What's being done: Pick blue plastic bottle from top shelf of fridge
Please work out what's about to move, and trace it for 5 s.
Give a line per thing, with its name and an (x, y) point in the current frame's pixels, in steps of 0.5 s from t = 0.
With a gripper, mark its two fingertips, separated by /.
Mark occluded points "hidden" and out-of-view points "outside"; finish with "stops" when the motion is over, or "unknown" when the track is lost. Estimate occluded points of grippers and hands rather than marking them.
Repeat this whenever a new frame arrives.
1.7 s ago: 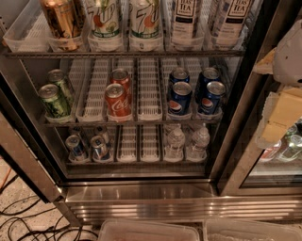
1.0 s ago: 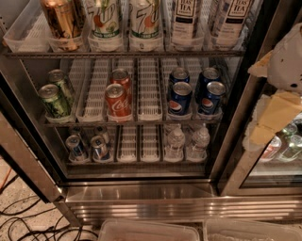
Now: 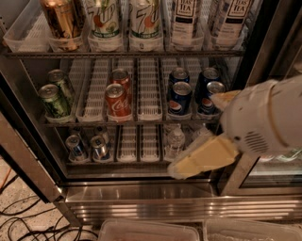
robot gripper: (173, 172)/(211, 97) (162, 172)/(205, 100) (151, 171)/(200, 102) (142, 163)/(195, 99) (143, 124)/(202, 78) (152, 117)/(211, 73) (155, 115)/(212, 71) (158, 112)/(215, 65) (169, 103)/(229, 54) (172, 102)/(235, 51) (171, 98)/(233, 50)

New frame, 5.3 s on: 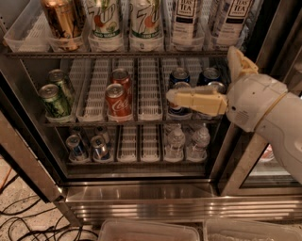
robot gripper: (169, 96)/(232, 49) (171, 85)/(235, 46) (168, 81)/(235, 46) (171, 72)/(233, 44) (175, 64)/(231, 41) (177, 62)/(227, 41) (179, 61)/(223, 40) (178, 58)/(221, 37) (175, 52)/(218, 29) (168, 46)/(211, 24) (166, 39)/(208, 19)

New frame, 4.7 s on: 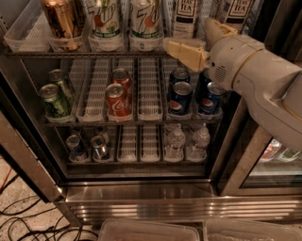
Teas' Tea plastic bottle: (186, 20) (186, 20) (186, 20) (186, 20) (187, 19) (190, 19) (190, 19) (189, 19) (192, 16) (196, 13) (199, 11)
robot gripper: (166, 44)/(208, 22) (166, 37)/(208, 17) (167, 30)/(207, 13) (170, 27)/(206, 11) (173, 27)/(204, 12) (175, 26)/(205, 12) (175, 26)/(205, 12) (174, 26)/(205, 13) (175, 25)/(208, 13) (176, 25)/(211, 13) (176, 24)/(213, 14)

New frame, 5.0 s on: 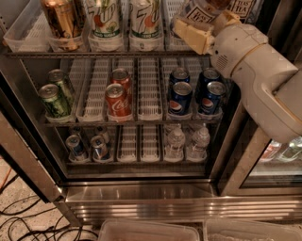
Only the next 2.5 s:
Teas' Tea plastic bottle: (199, 11) (198, 8) (198, 11) (197, 20) (194, 40) (189, 62)
robot gripper: (176, 24)/(213, 14) (174, 22)/(214, 12) (172, 28)/(214, 16) (170, 42)/(213, 28) (167, 70)/(208, 52) (164, 91)/(203, 71)

